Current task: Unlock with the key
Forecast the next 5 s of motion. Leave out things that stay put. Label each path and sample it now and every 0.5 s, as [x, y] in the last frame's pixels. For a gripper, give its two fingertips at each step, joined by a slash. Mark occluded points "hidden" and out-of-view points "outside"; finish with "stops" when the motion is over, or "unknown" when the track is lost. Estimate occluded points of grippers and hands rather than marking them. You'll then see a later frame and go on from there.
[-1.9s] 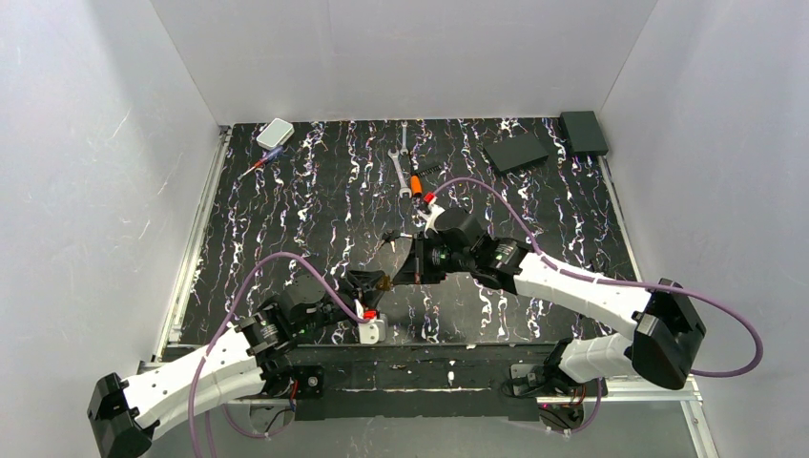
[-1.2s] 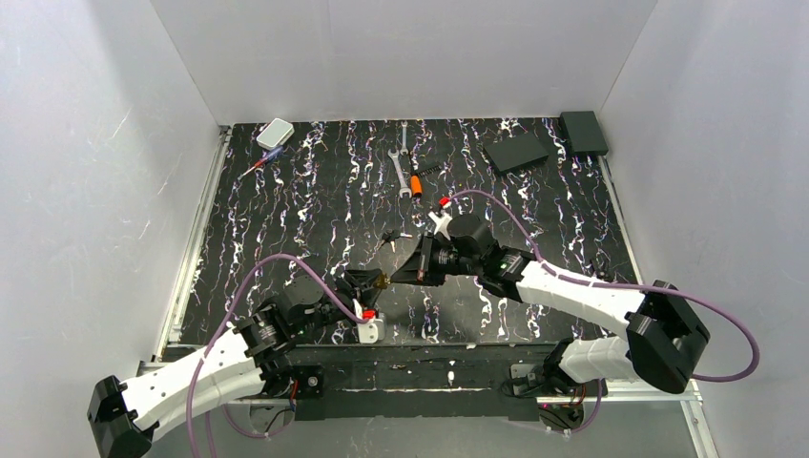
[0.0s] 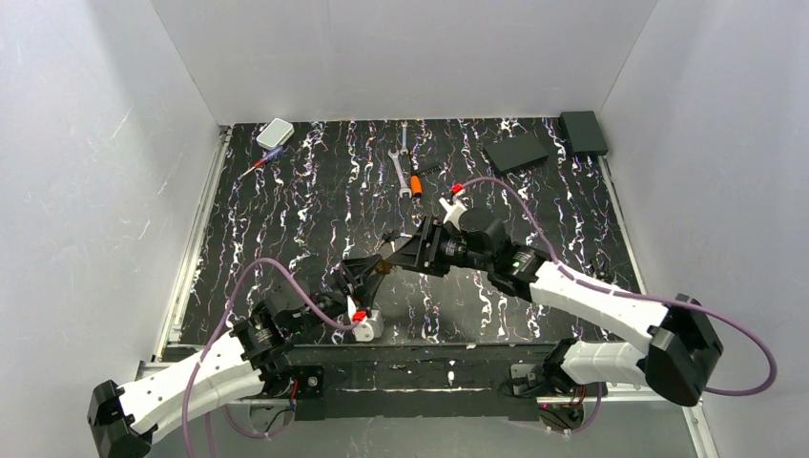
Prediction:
small brass padlock: [382, 267] [391, 276] [393, 275] [393, 275] hidden [398, 264] [405, 263] [400, 266] [401, 273] [405, 283] [410, 284]
left gripper: [380, 258]/[386, 272] [392, 264]/[397, 281] [394, 264]/[398, 280] [394, 263]/[398, 280] [393, 258]/[399, 281] [390, 247]/[402, 289] [390, 246]/[401, 285] [393, 256]/[397, 279] [398, 265]/[399, 283] [405, 274]/[404, 292] [402, 264]/[406, 290]
right gripper: [387, 258]/[393, 266] [397, 267]/[402, 276] [396, 269]/[391, 294] [394, 267]/[391, 280] [393, 266]/[389, 276] [399, 263]/[397, 273] [406, 264]/[405, 273] [400, 268]/[398, 277] [402, 274]/[400, 283] [409, 282]/[408, 292] [415, 283]/[413, 293]

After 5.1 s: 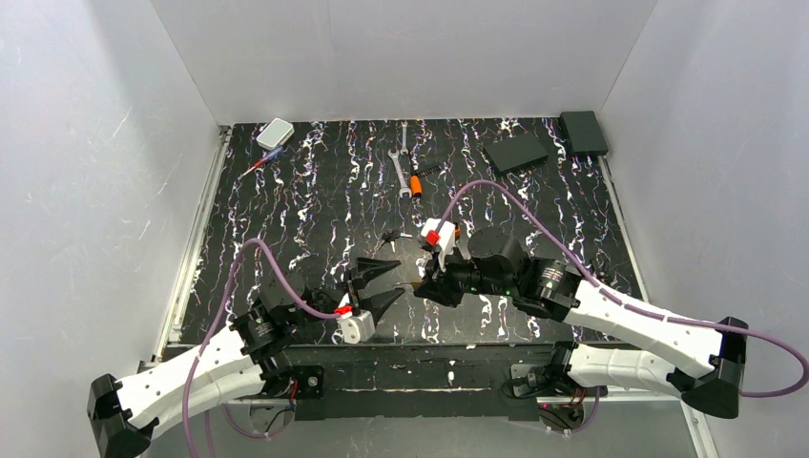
small brass padlock: [411, 285] [412, 290] [418, 287] [441, 257] [471, 222] [477, 221] [474, 232] [477, 235] [481, 244] stops
left gripper: [401, 262]/[406, 290] [392, 249]/[401, 275] [375, 230]/[396, 264] [358, 202]/[391, 242] [367, 221]/[396, 253] stops
right gripper: [416, 283]/[415, 294] [418, 288]/[416, 300] [422, 288]/[420, 299] [442, 254]/[442, 261] [471, 218]/[471, 225] [474, 215]/[475, 221] [469, 224]/[475, 233] [469, 224]/[483, 239] [478, 229]/[495, 244] [459, 236]/[476, 256] [447, 233]/[453, 249]

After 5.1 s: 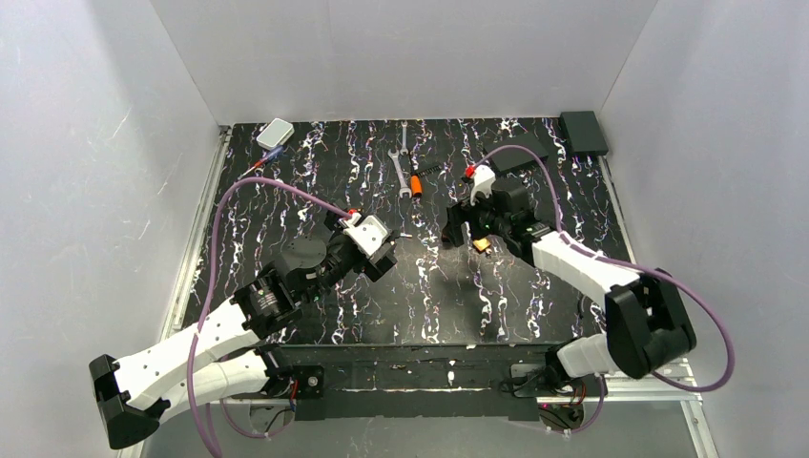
left gripper: [367, 225]/[396, 258] [367, 225]/[396, 258] [367, 225]/[396, 258] [367, 225]/[396, 258] [367, 225]/[395, 258] [367, 225]/[394, 258] [367, 225]/[394, 258] [369, 226]/[396, 259] [378, 228]/[402, 260] [386, 230]/[408, 262] [391, 228]/[411, 250]
right gripper: [445, 232]/[449, 247] [444, 230]/[448, 245] [442, 228]/[447, 244] [439, 227]/[444, 244] [431, 229]/[440, 248] [430, 233]/[439, 251] [430, 235]/[439, 252] [432, 236]/[439, 253] [435, 239]/[439, 256] [438, 242]/[440, 260] [443, 255]/[446, 273]

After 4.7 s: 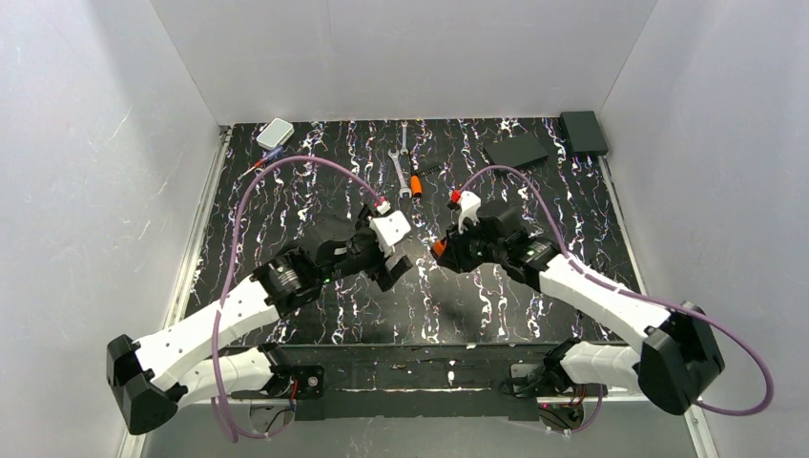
orange and black padlock: [441, 249] hidden hidden hidden hidden hidden hidden [393, 267] stops
left gripper: [391, 232]/[411, 263] [391, 226]/[411, 238] [388, 232]/[406, 239] [384, 237]/[394, 240] [386, 237]/[391, 239] [374, 230]/[379, 232] [362, 224]/[367, 226] [350, 218]/[355, 219] [350, 219]/[355, 220] [349, 218]/[354, 219] [366, 223]/[369, 226]
right gripper: [440, 243]/[440, 262] [445, 265]/[451, 282] [444, 269]/[451, 286] [441, 267]/[450, 286] [444, 269]/[451, 286] [431, 261]/[440, 276] [418, 253]/[429, 266] [406, 245]/[418, 256] [405, 255]/[415, 268] [394, 253]/[408, 264] [406, 248]/[412, 263]

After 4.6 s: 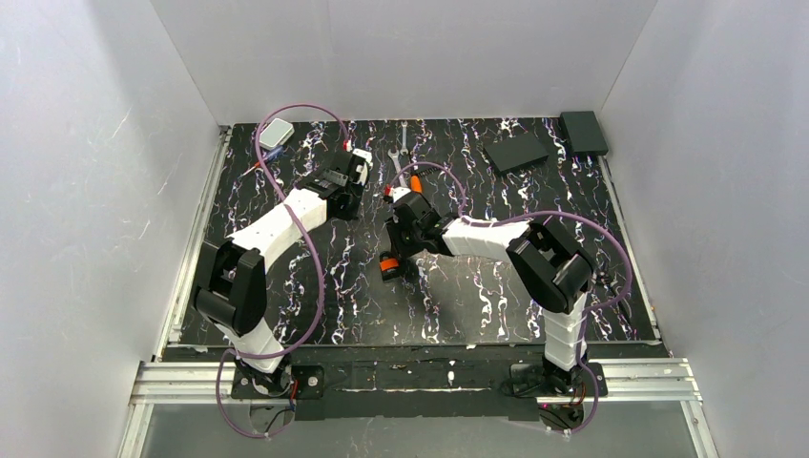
black-headed keys on a ring: hidden hidden hidden [413, 240] [417, 252] [422, 265] [425, 273] [428, 275] [429, 257] [411, 262] [405, 261]
left gripper: [349, 218]/[354, 219] [370, 225]/[372, 227] [390, 232]/[391, 236] [408, 240]/[407, 245] [413, 251]/[412, 256] [418, 261]/[416, 266] [420, 267]/[418, 273] [416, 263]/[415, 276] [395, 238]/[403, 270] [383, 228]/[391, 267] [385, 235]/[392, 264]
right gripper: [393, 253]/[407, 263] [409, 246]/[413, 263] [426, 239]/[420, 262] [438, 236]/[425, 262] [434, 243]/[424, 265] [430, 251]/[423, 268] [423, 262]/[421, 269] [424, 265]/[424, 270] [426, 247]/[427, 251] [409, 249]/[411, 253] [404, 247]/[405, 251]

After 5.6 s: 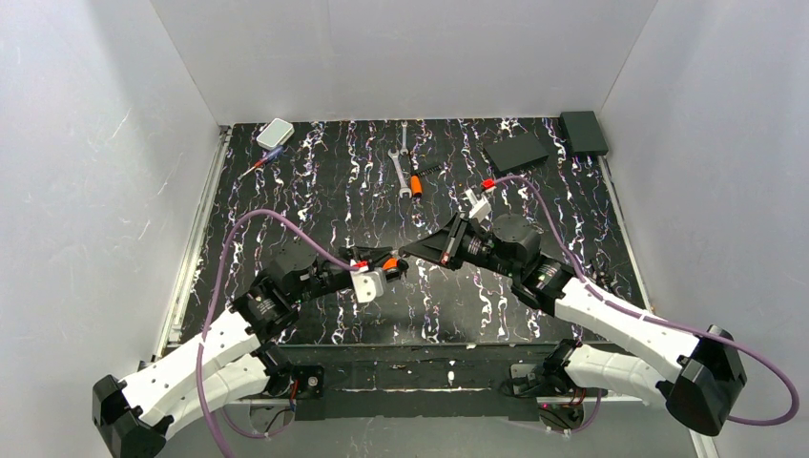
black-headed keys on a ring: [401, 261] [412, 263] [419, 273] [423, 285] [431, 292] [432, 296] [431, 296] [433, 294] [441, 286] [450, 277] [453, 281]
left gripper: [393, 249]/[396, 258] [401, 257]/[402, 262] [412, 265]/[412, 270] [414, 279]/[414, 284] [420, 288]/[418, 293] [421, 291]/[418, 296] [420, 291]/[418, 296] [418, 282]/[415, 300] [409, 265]/[405, 309] [394, 252]/[387, 313] [399, 262]/[382, 312]
right gripper: [401, 247]/[402, 251] [407, 249]/[410, 256] [429, 254]/[432, 261] [440, 261]/[436, 272] [440, 268]/[428, 287] [435, 276]/[427, 290] [429, 285]/[427, 292] [429, 286]/[430, 291] [437, 279]/[438, 283] [447, 267]/[449, 271] [451, 271]/[453, 275]

